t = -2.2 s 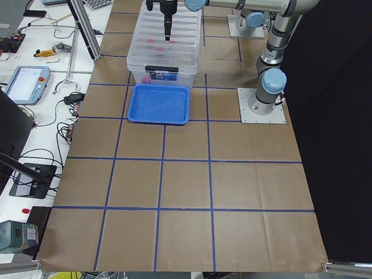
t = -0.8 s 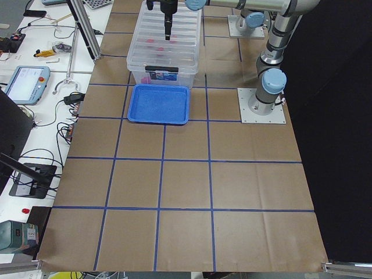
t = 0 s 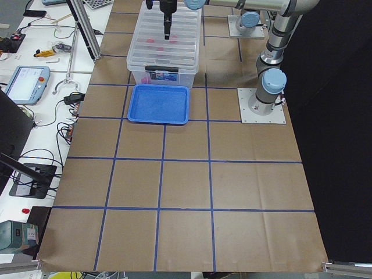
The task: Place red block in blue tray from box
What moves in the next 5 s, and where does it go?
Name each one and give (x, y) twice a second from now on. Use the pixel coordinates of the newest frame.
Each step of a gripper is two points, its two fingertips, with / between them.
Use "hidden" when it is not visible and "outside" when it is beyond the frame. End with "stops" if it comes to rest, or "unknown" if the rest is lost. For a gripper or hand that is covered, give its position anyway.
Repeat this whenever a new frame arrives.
clear plastic box lid: (167, 33) (168, 31) (168, 30) (168, 27) (169, 22) (169, 18) (169, 15) (170, 12) stops
robot's left gripper: (167, 39)/(168, 28) (166, 41)/(166, 30) (163, 43)/(163, 31) (163, 43)/(163, 32) (164, 43)/(164, 31) (164, 43)/(164, 31) (164, 43)/(166, 32) (162, 43)/(172, 34) (159, 44)/(174, 38) (160, 49)/(177, 47) (158, 51)/(174, 51)
robot's right gripper: (172, 2)/outside (174, 5)/outside (174, 5)/outside (174, 2)/outside outside outside outside outside outside outside outside

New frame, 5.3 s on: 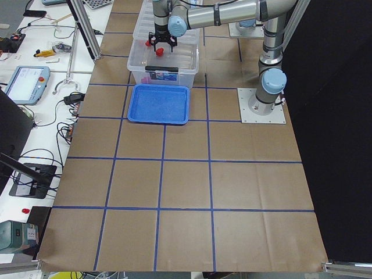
red block: hidden hidden hidden hidden hidden hidden hidden (163, 65) (160, 58) (156, 57) (157, 72)
robot's left gripper: (156, 51)/(172, 52) (159, 58)/(173, 59) (161, 68)/(175, 69) (163, 72)/(176, 72) (164, 73)/(175, 73) (163, 74)/(173, 74) (165, 74)/(170, 74) (162, 71)/(168, 71) (158, 59)/(164, 58) (152, 59)/(158, 58) (151, 78)/(158, 77)

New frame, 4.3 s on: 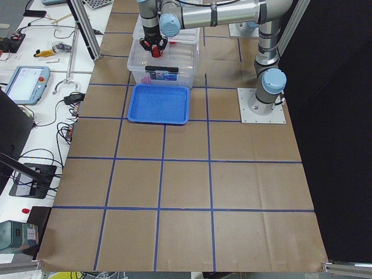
clear plastic box lid: (170, 9) (170, 9) (170, 9) (170, 9) (170, 9) (170, 9) (170, 9) (170, 11) (170, 14) (169, 17) (169, 20)
red block: (156, 52) (157, 67) (158, 83) (159, 96) (160, 103) stops
robot's left gripper: (154, 56)/(160, 55) (150, 71)/(156, 71) (155, 89)/(161, 89) (158, 102)/(164, 102) (157, 104)/(166, 104) (153, 99)/(168, 99) (153, 81)/(170, 78) (154, 66)/(172, 63) (155, 61)/(173, 56) (159, 48)/(174, 41) (166, 43)/(176, 33)

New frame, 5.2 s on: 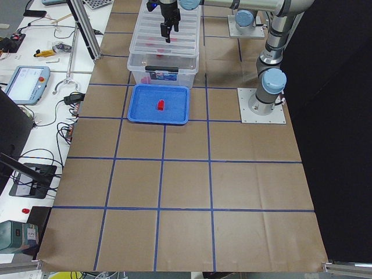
clear plastic box lid: (169, 21) (168, 23) (168, 25) (168, 27) (168, 30) (167, 32) stops
robot's right gripper: outside outside outside outside (182, 2)/outside (182, 3)/outside outside outside outside outside outside

